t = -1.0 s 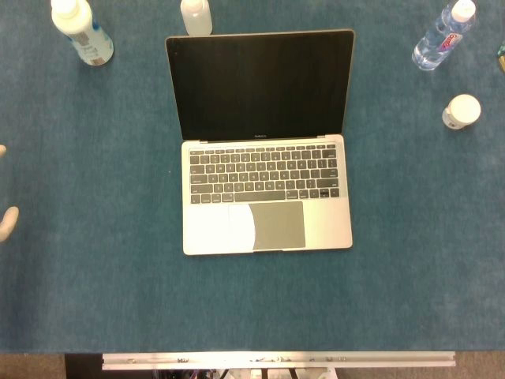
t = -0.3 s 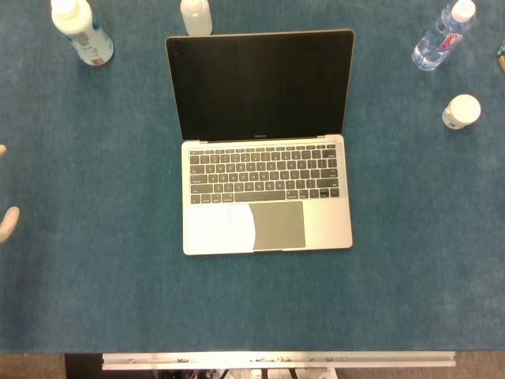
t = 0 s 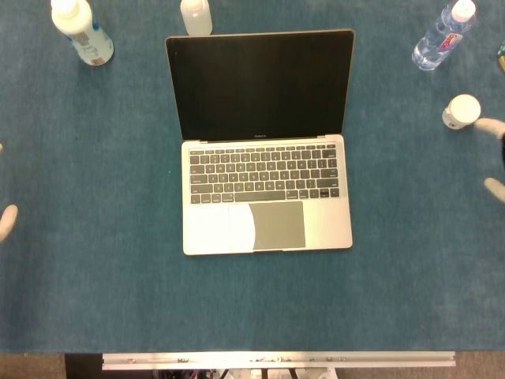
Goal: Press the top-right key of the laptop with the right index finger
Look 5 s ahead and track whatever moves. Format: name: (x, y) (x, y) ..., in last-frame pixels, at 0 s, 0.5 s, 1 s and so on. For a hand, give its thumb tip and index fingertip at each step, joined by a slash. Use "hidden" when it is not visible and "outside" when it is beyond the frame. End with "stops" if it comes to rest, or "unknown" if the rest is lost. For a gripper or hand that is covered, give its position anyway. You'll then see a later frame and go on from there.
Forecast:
right robot hand: (488, 182)/(477, 123) (416, 181)/(395, 130) (380, 155)/(353, 124) (363, 155)/(332, 126) (356, 156)/(326, 129) (357, 156)/(328, 128) (360, 154)/(332, 127) (361, 158)/(333, 131) (359, 154)/(331, 127) (369, 160)/(340, 130) (473, 140)/(454, 88)

